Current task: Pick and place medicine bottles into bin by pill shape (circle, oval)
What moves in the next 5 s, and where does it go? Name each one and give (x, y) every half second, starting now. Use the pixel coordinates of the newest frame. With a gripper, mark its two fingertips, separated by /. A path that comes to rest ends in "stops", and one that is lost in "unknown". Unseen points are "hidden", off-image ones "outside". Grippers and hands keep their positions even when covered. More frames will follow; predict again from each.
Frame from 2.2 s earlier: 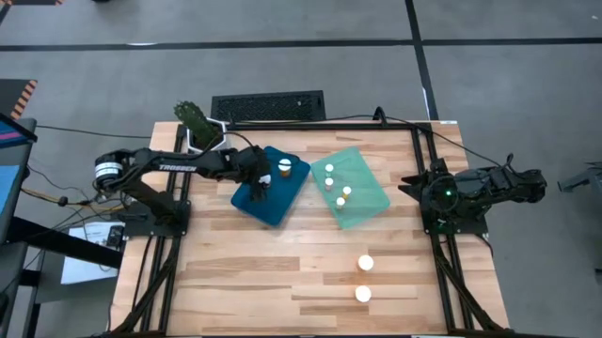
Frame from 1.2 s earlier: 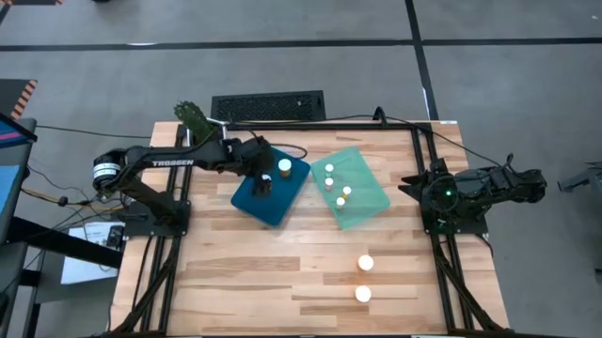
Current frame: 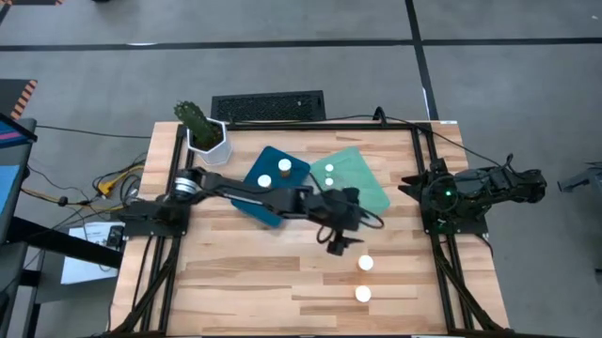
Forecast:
white-capped amber bottle: (365, 264) (365, 264) (365, 264) (365, 264) (365, 264) (369, 246) (336, 204) (269, 188) (261, 196) (253, 197) (251, 197)
robot's left gripper: (368, 219)/(363, 241) (382, 247)/(375, 267) (378, 255)/(369, 273) (373, 259)/(364, 276) (371, 261)/(366, 272) (375, 240)/(372, 253) (345, 194)/(342, 209) (274, 177)/(276, 191) (261, 183)/(266, 195) (253, 185)/(259, 196) (255, 189)/(261, 200)

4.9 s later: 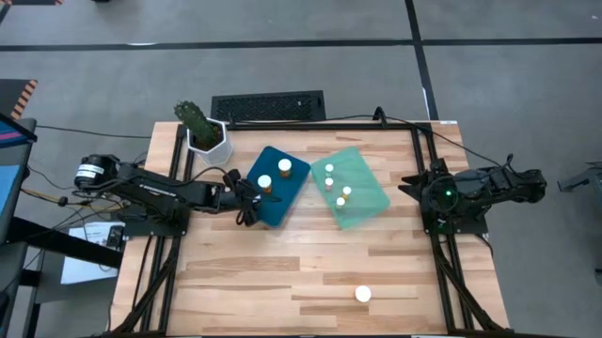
robot's left gripper: (255, 190)/(261, 201) (253, 187)/(260, 200) (253, 183)/(261, 199) (267, 179)/(275, 197) (304, 203)/(307, 226) (346, 245)/(347, 270) (384, 274)/(381, 298) (372, 284)/(369, 307) (367, 282)/(366, 305) stops

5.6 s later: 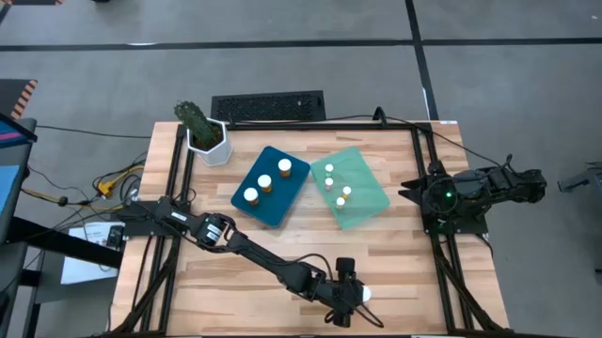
white-capped amber bottle: (362, 294) (362, 282) (346, 257) (309, 214) (277, 197) (279, 194) (271, 195) (270, 199) (270, 202) (271, 202) (270, 207)
robot's left gripper: (364, 286)/(363, 302) (366, 283)/(368, 297) (352, 250)/(355, 265) (308, 206)/(313, 221) (276, 192)/(285, 203) (278, 187)/(287, 195) (267, 192)/(276, 198) (267, 195)/(276, 201) (267, 199)/(276, 205) (267, 200)/(276, 206) (266, 202)/(277, 211)

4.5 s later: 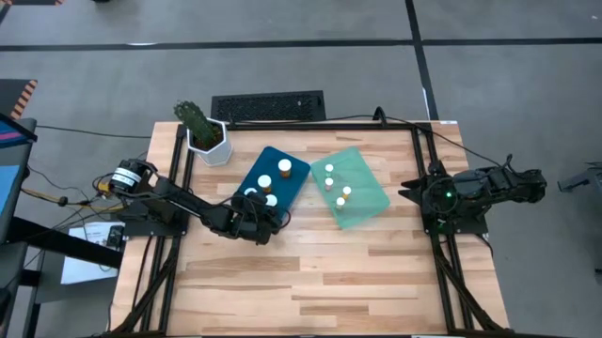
robot's left gripper: (267, 200)/(276, 206) (266, 202)/(277, 211) (272, 202)/(284, 212) (270, 200)/(282, 210) (262, 185)/(274, 195) (236, 170)/(243, 180) (219, 175)/(219, 190) (223, 192)/(220, 207) (226, 194)/(225, 208) (230, 197)/(229, 211) (232, 199)/(231, 213)
robot's right gripper: (399, 192)/(403, 185) (399, 192)/(403, 185) (399, 192)/(403, 185) (399, 192)/(403, 185) (399, 192)/(403, 185) (399, 194)/(402, 186) (408, 177)/(406, 163) (392, 187)/(391, 173) (386, 192)/(386, 178) (385, 185)/(387, 171) (381, 188)/(383, 174)

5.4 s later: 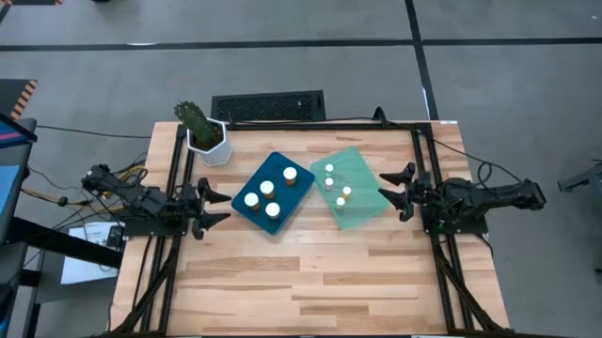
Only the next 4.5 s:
robot's left gripper: (232, 200)/(231, 215) (232, 204)/(230, 222) (224, 238)/(212, 254) (223, 241)/(210, 257) (229, 230)/(219, 246) stops

